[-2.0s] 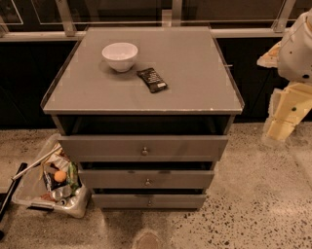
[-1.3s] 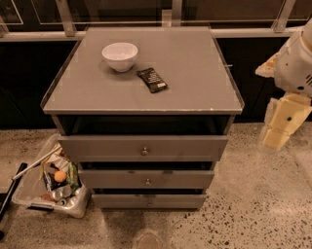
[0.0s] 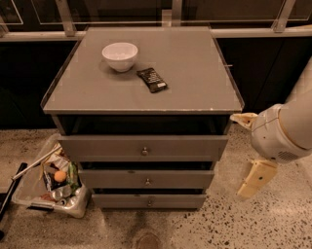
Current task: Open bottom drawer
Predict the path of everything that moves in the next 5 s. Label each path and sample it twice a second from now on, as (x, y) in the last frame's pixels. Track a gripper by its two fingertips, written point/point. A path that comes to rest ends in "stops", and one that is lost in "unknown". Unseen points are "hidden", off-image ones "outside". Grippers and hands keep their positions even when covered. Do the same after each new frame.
robot gripper with yellow fingers: (231, 117)/(241, 198) (228, 120)/(238, 201) (226, 122)/(235, 203) (214, 136)/(220, 211) (201, 151)/(206, 220) (195, 160)/(199, 223) (192, 162)/(195, 225) (186, 166)/(189, 224) (181, 169)/(182, 223) (182, 174)/(181, 223) (181, 175)/(179, 223)

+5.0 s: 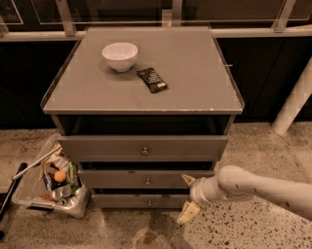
robot gripper with yellow fingers: (181, 175)/(179, 223) (183, 177)/(181, 225) (188, 181)/(187, 226) (189, 184)/(186, 228) (189, 186)/(186, 230) (188, 189)/(185, 233) (183, 192)/(184, 237) (182, 192)/(185, 236) (181, 192)/(183, 235) (179, 191)/(181, 232) (179, 190)/(178, 228)

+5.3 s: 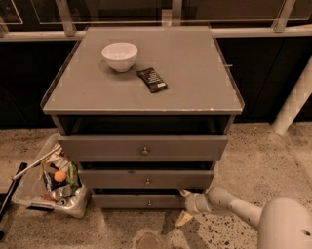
robot gripper with yellow fingers: (179, 189)/(176, 226) (178, 189)/(175, 225) (177, 189)/(174, 224) (175, 189)/(172, 220) (173, 191)/(170, 212) (170, 195)/(169, 206) (170, 199)/(169, 209) (170, 201)/(170, 209) (170, 201)/(170, 209) (172, 193)/(171, 219) (176, 190)/(175, 229)

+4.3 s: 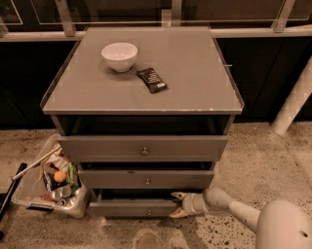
gray drawer with round knob: (148, 203) (148, 203) (148, 204) (148, 204) (148, 204) (147, 206) (147, 208) stops
robot gripper with yellow fingers: (171, 194)/(170, 216) (175, 191)/(173, 226) (175, 192)/(173, 225) (174, 196)/(172, 218) (172, 199)/(170, 212) (173, 204)/(172, 216) (175, 208)/(174, 220) (175, 208)/(174, 220) (176, 205)/(174, 221) (177, 204)/(175, 222) (178, 209)/(176, 226)

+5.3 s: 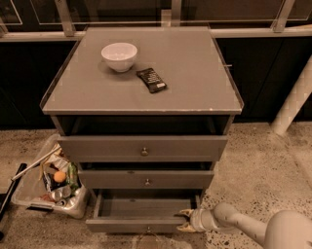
gray drawer with round knob: (147, 212) (147, 213) (147, 213) (147, 213) (147, 213) (147, 214) (147, 214) (146, 216) (146, 218) (146, 220) (146, 222)
robot gripper with yellow fingers: (179, 212)/(177, 228) (179, 215)/(177, 229) (181, 217)/(179, 230) (181, 217)/(180, 231) (181, 217)/(180, 231) (182, 217)/(180, 236) (185, 212)/(183, 247) (184, 219)/(182, 242) (185, 220)/(183, 242) (186, 218)/(185, 245) (187, 215)/(187, 247)

